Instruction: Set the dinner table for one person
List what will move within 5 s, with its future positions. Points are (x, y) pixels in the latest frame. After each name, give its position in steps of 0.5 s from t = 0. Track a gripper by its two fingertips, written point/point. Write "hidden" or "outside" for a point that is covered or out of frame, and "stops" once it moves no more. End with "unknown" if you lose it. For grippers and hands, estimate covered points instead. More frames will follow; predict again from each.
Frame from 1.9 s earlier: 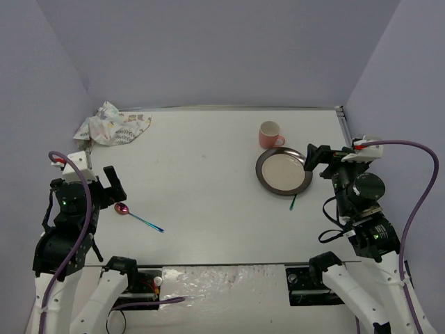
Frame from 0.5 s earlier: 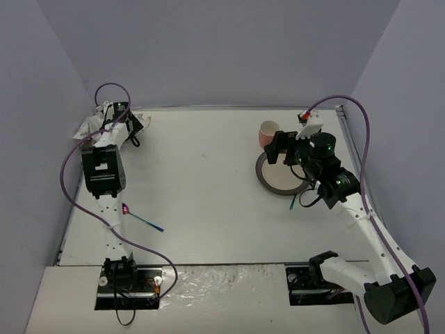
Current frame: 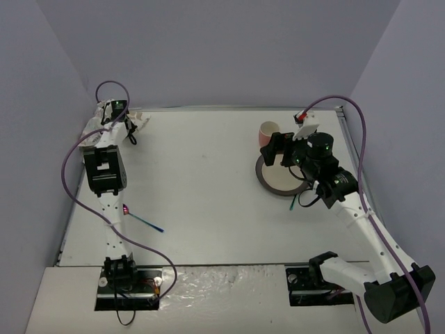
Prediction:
animal-print cloth placemat: (113, 126) (126, 125) (172, 182) (172, 182) (172, 182) (172, 182) (172, 181) (170, 179) (172, 172) stops
robot's left gripper: (130, 133)/(130, 132) (153, 111)/(154, 110) (184, 182)/(203, 180) (148, 170)/(169, 165) (139, 155)/(159, 152) (136, 154)/(155, 151) (133, 151)/(150, 148) (140, 150)/(140, 150) (126, 163)/(126, 163) (127, 181)/(127, 181) (111, 172)/(127, 162)
robot's right gripper: (261, 149)/(286, 145) (255, 147)/(280, 141) (243, 162)/(266, 155) (229, 186)/(251, 181) (233, 193)/(254, 190) (236, 198)/(258, 196) (240, 195)/(252, 194) (238, 185)/(240, 184) (241, 141)/(243, 141) (224, 125)/(226, 124) (219, 133)/(235, 129)

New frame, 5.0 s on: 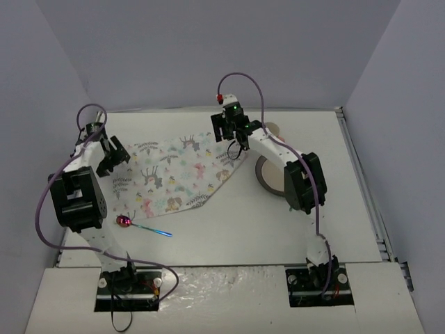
animal-print cloth placemat: (170, 173) (170, 173) (170, 173) (168, 171) (166, 167) (171, 166) (169, 165) (166, 165) (165, 165) (165, 165) (169, 163)
robot's left gripper: (111, 172)/(127, 162) (112, 165)/(129, 157) (112, 164)/(127, 157) (119, 158)/(120, 158) (116, 158)/(117, 158) (115, 161)/(115, 161) (113, 163)/(114, 163) (105, 167)/(106, 167) stops
robot's right gripper: (219, 133)/(235, 129) (226, 164)/(248, 165) (221, 168)/(240, 172) (223, 163)/(227, 164) (220, 137)/(221, 137) (217, 169)/(229, 166) (229, 162)/(240, 161) (230, 159)/(239, 157) (225, 157)/(236, 153) (226, 153)/(230, 152) (244, 152)/(245, 152)

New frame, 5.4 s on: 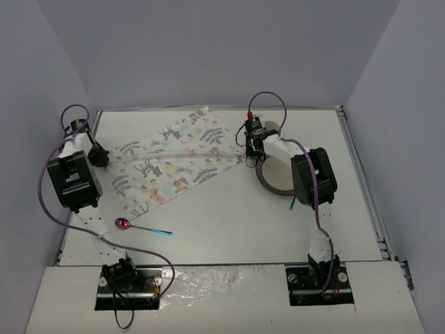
robot's left gripper: (107, 166)/(108, 165) (106, 172)/(118, 161) (128, 177)/(142, 168) (129, 183)/(142, 175) (128, 185)/(141, 177) (127, 189)/(139, 181) (125, 193)/(141, 184) (133, 172)/(153, 164) (124, 172)/(150, 166) (127, 187)/(153, 183) (127, 185)/(153, 183)
robot's right gripper: (251, 154)/(255, 154) (230, 140)/(245, 137) (222, 143)/(238, 139) (222, 151)/(235, 147) (222, 151)/(235, 148) (221, 151)/(235, 148) (222, 151)/(236, 148) (232, 132)/(252, 131) (270, 157)/(295, 164) (294, 176)/(313, 191) (296, 176)/(310, 193)

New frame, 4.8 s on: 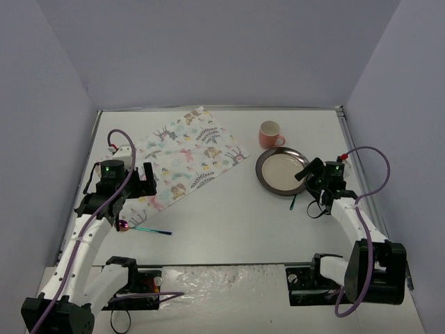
metal-rimmed plate: (284, 171) (284, 171) (284, 171) (283, 171) (283, 169) (277, 169) (254, 168) (210, 155) (184, 151) (174, 155) (171, 159)
robot's left gripper: (129, 185)/(155, 183) (127, 185)/(153, 183) (127, 185)/(154, 184) (127, 185)/(153, 184) (127, 186)/(153, 184) (129, 187)/(155, 184) (127, 179)/(153, 174) (120, 183)/(147, 176) (116, 189)/(144, 181) (116, 191)/(143, 183) (116, 195)/(143, 186)
robot's right gripper: (297, 175)/(312, 191) (295, 176)/(307, 193) (299, 175)/(308, 187) (302, 179)/(305, 184) (303, 177)/(305, 180) (299, 177)/(300, 178) (284, 167)/(285, 168) (236, 138)/(237, 139) (201, 144)/(202, 145) (196, 148)/(197, 149) (192, 153)/(193, 154)

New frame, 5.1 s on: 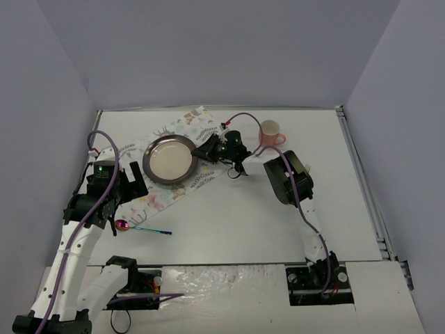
pink mug: (270, 135) (270, 135) (270, 135) (270, 135) (270, 135) (270, 135) (270, 135) (270, 135) (256, 131) (241, 127) (216, 112)
robot's right gripper: (192, 153)/(193, 154) (191, 154)/(194, 158) (204, 148)/(220, 151) (270, 129)/(290, 126) (284, 146)/(300, 137) (277, 145)/(289, 136) (270, 145)/(279, 137) (275, 141)/(278, 139) (272, 143)/(274, 141) (249, 134)/(251, 132) (219, 115)/(221, 112)

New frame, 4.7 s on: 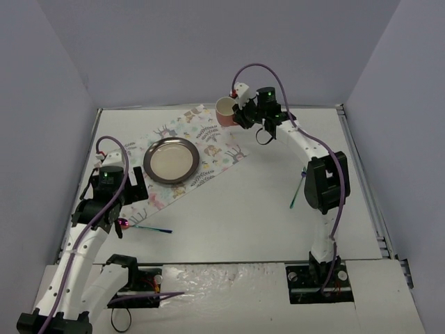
pink mug: (227, 112) (208, 112) (205, 113) (203, 117) stops
robot's left gripper: (114, 196)/(141, 190) (111, 194)/(139, 189) (112, 194)/(140, 188) (113, 193)/(141, 188) (113, 194)/(141, 188) (113, 194)/(141, 189) (113, 194)/(141, 189) (113, 194)/(141, 188) (109, 208)/(136, 197) (114, 229)/(135, 210) (123, 234)/(142, 214)
robot's right gripper: (234, 121)/(236, 119) (214, 120)/(215, 118) (211, 120)/(213, 118) (207, 125)/(209, 122) (207, 124)/(209, 122) (207, 124)/(209, 122) (207, 125)/(209, 122) (205, 125)/(212, 117) (216, 126)/(233, 113) (247, 141)/(271, 140) (276, 161)/(300, 168)

